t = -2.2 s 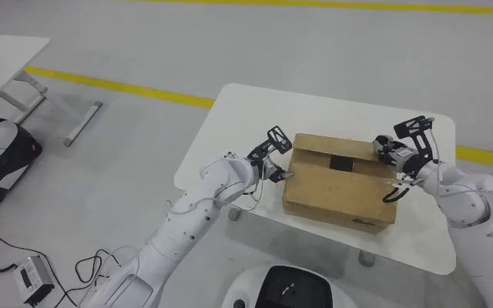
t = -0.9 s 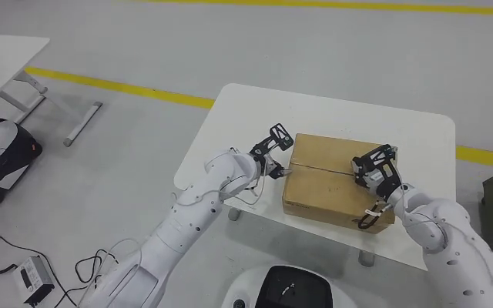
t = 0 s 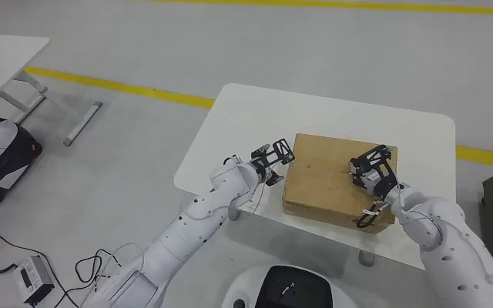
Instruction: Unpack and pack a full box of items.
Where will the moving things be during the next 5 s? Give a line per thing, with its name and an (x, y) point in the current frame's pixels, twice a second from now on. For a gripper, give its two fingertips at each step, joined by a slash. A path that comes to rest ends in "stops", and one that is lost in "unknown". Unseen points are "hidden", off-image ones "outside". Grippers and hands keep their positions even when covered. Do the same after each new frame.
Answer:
robot's left gripper: (264, 145)/(283, 181) (267, 143)/(286, 178) (280, 147)/(283, 152) (275, 145)/(276, 146) (261, 125)/(285, 155) (253, 132)/(276, 161) (254, 145)/(276, 178) (268, 149)/(288, 175) (280, 158)/(280, 158) (268, 148)/(268, 148) (266, 138)/(267, 141)

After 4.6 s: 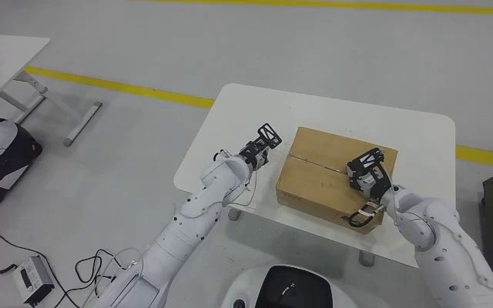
clear packing tape strip: (277, 159) (277, 159) (277, 159) (277, 159) (278, 158) (281, 155) (281, 151) (285, 148) (283, 150) (279, 157) (279, 159)
robot's left gripper: (267, 145)/(267, 145) (265, 137)/(268, 141) (246, 125)/(269, 158) (252, 139)/(271, 173) (267, 141)/(280, 168) (275, 148)/(275, 148) (269, 131)/(279, 145) (280, 123)/(285, 130) (290, 118)/(300, 135) (255, 135)/(277, 170) (267, 139)/(284, 174)

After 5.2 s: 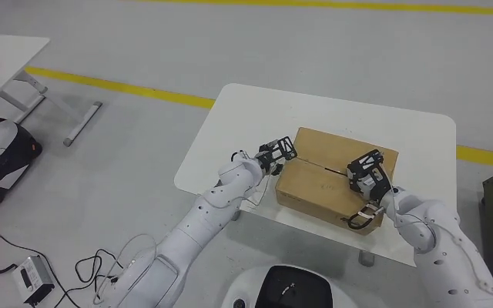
clear packing tape strip: (280, 159) (283, 159) (281, 158) (289, 152) (296, 148) (303, 146) (310, 147) (317, 152) (328, 159) (334, 162) (339, 163)
robot's left gripper: (273, 139)/(287, 169) (286, 153)/(286, 153) (281, 150)/(281, 151) (288, 140)/(288, 140) (299, 130)/(299, 130) (312, 124)/(312, 125) (328, 123)/(328, 124) (341, 130)/(341, 131) (361, 136)/(364, 161) (388, 150)/(387, 183) (351, 127)/(362, 180)
robot's right gripper: (345, 170)/(345, 170) (347, 169)/(347, 168) (346, 170)/(347, 170) (346, 171)/(346, 171) (347, 170)/(347, 169) (347, 169)/(348, 169) (353, 167)/(353, 167) (368, 169)/(398, 161) (404, 173)/(438, 168) (427, 180)/(463, 178) (411, 179)/(453, 169)

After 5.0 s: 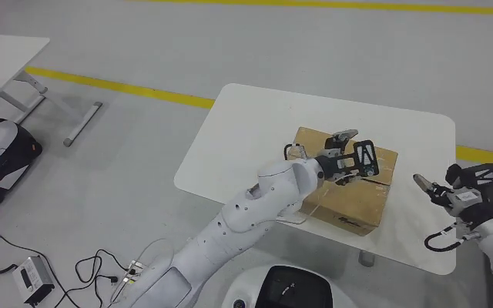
brown cardboard box: (336, 181) (336, 181) (332, 181) (324, 182) stops
clear packing tape strip: (339, 163) (339, 163) (335, 164) (327, 166) (327, 166) (327, 166) stops
robot's left gripper: (351, 127)/(362, 180) (291, 126)/(315, 171) (279, 128)/(304, 171) (282, 129)/(306, 172) (282, 130)/(306, 173) (282, 130)/(306, 173) (282, 130)/(306, 173) (282, 130)/(306, 173) (279, 128)/(304, 170) (249, 117)/(285, 148) (249, 117)/(285, 148)
robot's right gripper: (411, 179)/(453, 169) (372, 182)/(415, 160) (356, 176)/(386, 159) (373, 163)/(374, 163) (370, 167)/(389, 157) (348, 179)/(375, 158) (356, 164)/(356, 164) (364, 173)/(365, 173) (344, 188)/(371, 162) (336, 182)/(357, 161) (347, 170)/(347, 170)

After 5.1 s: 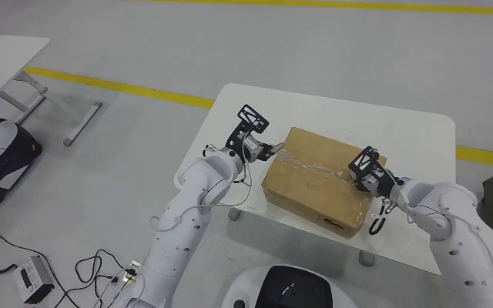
robot's left gripper: (249, 117)/(285, 148) (249, 117)/(285, 148) (249, 117)/(285, 148) (237, 117)/(275, 145) (237, 118)/(275, 146) (239, 119)/(277, 148) (241, 119)/(278, 147) stops
robot's right gripper: (348, 170)/(348, 170) (361, 164)/(361, 164) (330, 182)/(349, 156) (317, 177)/(328, 159) (321, 165)/(321, 164) (322, 155)/(323, 155) (327, 168)/(327, 168) (325, 169)/(326, 168) (326, 175)/(326, 175) (321, 181)/(335, 164) (341, 176)/(367, 150)

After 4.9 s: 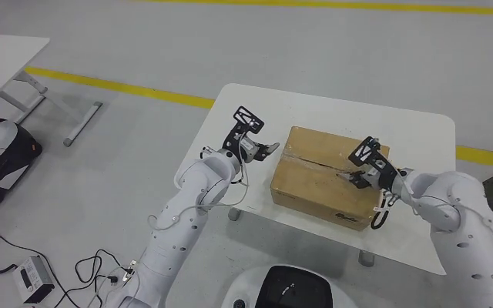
robot's right gripper: (335, 179)/(361, 152) (365, 171)/(397, 146) (345, 171)/(374, 150) (339, 159)/(355, 150) (349, 148)/(350, 148) (365, 156)/(365, 155) (345, 188)/(364, 153) (336, 174)/(342, 161) (343, 159)/(344, 159) (342, 162)/(342, 162) (348, 166)/(348, 166)

